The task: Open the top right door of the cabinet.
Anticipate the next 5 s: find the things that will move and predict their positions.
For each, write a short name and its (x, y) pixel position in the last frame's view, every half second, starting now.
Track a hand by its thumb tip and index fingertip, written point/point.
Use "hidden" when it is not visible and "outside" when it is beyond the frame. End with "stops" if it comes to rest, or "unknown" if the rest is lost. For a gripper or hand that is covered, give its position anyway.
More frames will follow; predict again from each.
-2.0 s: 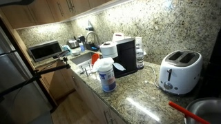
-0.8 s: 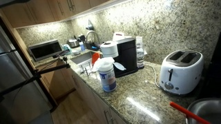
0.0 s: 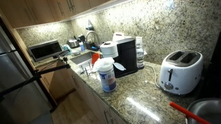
person's hand with wristwatch: outside outside outside outside outside outside (13, 95)/(10, 98) (17, 94)/(14, 97) stops

